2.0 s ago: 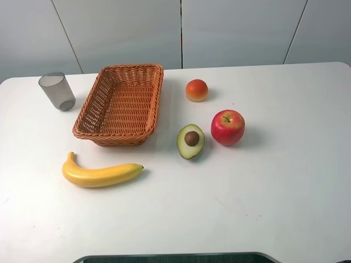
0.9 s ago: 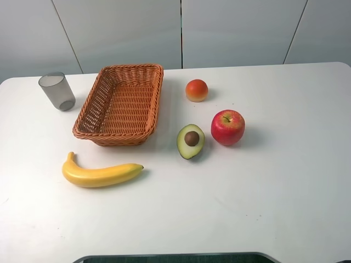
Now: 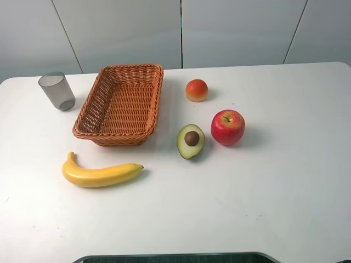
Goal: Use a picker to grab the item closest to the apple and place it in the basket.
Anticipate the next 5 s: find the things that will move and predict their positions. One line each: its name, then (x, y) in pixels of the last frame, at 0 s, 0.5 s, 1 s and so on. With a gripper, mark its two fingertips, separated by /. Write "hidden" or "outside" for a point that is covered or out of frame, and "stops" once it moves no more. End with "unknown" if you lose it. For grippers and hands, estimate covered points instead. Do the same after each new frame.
black two-finger gripper: outside (328, 136)/(350, 101) (246, 165)/(270, 122) (212, 155)/(246, 129) (178, 144)/(222, 137) (165, 141)/(212, 143) (166, 144)/(211, 147) (167, 147)/(210, 151) (167, 146)/(209, 151) (167, 143)/(208, 150) (169, 144)/(209, 150)

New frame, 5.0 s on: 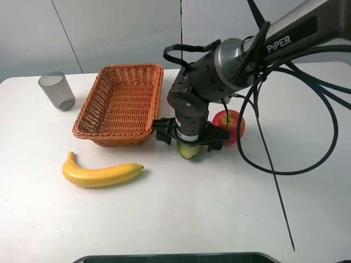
halved avocado with brown pit: (191, 141) (191, 141) (191, 141) (191, 140) (187, 131) (172, 105) (141, 80) (121, 81) (124, 92) (127, 103) (122, 106)
black two-finger gripper: (169, 145)/(209, 151) (172, 143)/(208, 148) (178, 142)/(204, 146) (177, 142)/(204, 145) (173, 132)/(201, 133) (156, 110)/(186, 102) (126, 86)/(154, 76) (108, 88)/(134, 77) (111, 99)/(136, 88) (113, 110)/(138, 98) (108, 101)/(146, 79)

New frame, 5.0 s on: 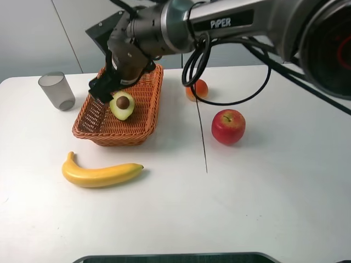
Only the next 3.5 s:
black two-finger gripper: (108, 101)/(146, 79) (136, 78)/(183, 60) (235, 92)/(286, 88) outside outside outside outside outside

